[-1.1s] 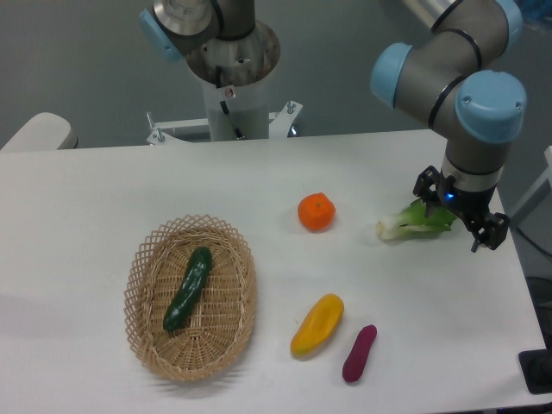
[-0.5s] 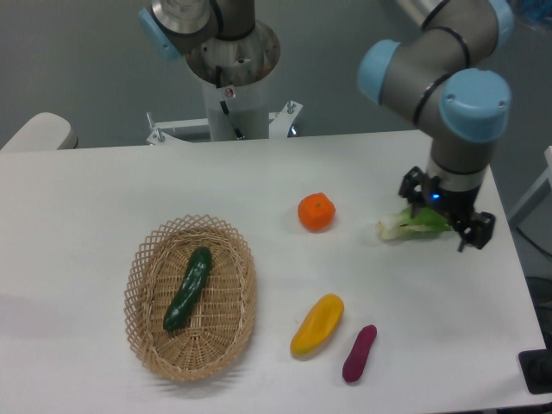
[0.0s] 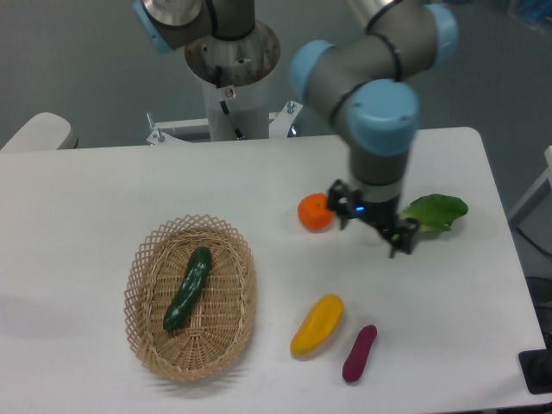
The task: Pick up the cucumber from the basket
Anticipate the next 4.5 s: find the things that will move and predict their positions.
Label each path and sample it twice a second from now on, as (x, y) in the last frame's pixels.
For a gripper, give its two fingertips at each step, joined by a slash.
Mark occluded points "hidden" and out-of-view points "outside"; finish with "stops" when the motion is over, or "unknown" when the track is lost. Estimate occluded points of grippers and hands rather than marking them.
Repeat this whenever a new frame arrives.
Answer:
dark green cucumber: (188, 288) (188, 288) (188, 288) (188, 288) (188, 288) (188, 288) (188, 288) (188, 288) (190, 291) (203, 301)
gripper: (388, 253)/(342, 227) (301, 268)/(253, 250) (244, 273)/(198, 261) (241, 281)/(196, 268) (236, 282)/(191, 267) (226, 279)/(182, 264) (215, 288)/(174, 272) (204, 287)/(184, 279) (201, 287)/(191, 283) (213, 299)/(203, 294)

